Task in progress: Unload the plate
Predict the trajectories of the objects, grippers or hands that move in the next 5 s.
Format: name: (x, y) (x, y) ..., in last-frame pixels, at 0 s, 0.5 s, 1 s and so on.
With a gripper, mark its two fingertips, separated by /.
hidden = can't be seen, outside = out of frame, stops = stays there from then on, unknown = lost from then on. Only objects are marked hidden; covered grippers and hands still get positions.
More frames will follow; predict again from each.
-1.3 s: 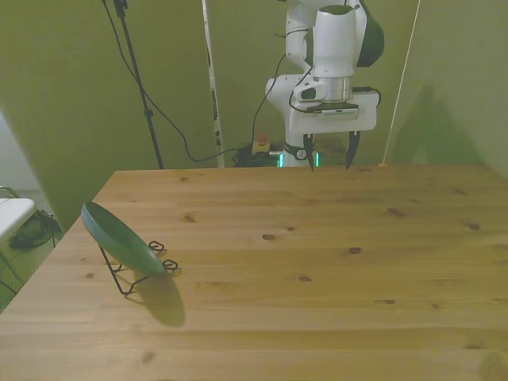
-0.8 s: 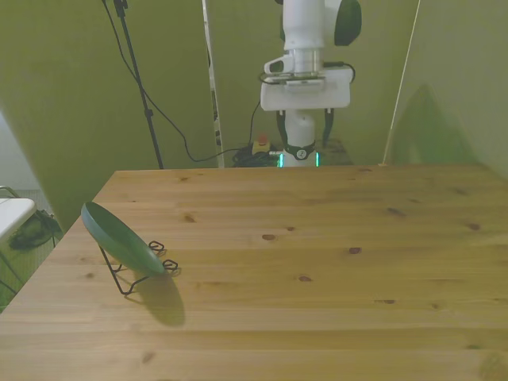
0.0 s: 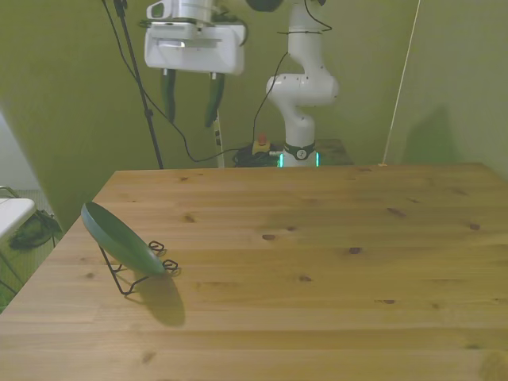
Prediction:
green plate: (122, 239) (122, 239) (122, 239) (122, 239) (122, 239) (122, 239) (121, 241) (115, 243) (128, 217) (252, 174) (261, 227)
robot gripper: (171, 122)/(207, 126) (87, 131)/(125, 143) (64, 172)/(107, 185) (67, 197)/(111, 209) (67, 208)/(106, 219) (73, 212)/(100, 219) (79, 215)/(94, 219) (83, 212)/(87, 214) (90, 184)/(95, 187) (200, 162)/(206, 160) (217, 228)/(222, 226)

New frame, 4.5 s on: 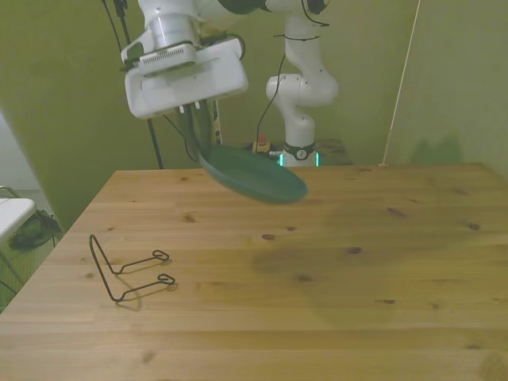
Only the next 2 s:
green plate: (252, 174) (261, 227) (255, 240) stops
robot gripper: (200, 162)/(206, 160) (217, 228)/(222, 226) (213, 244)/(217, 241) (217, 214)/(233, 209) (219, 197)/(243, 189)

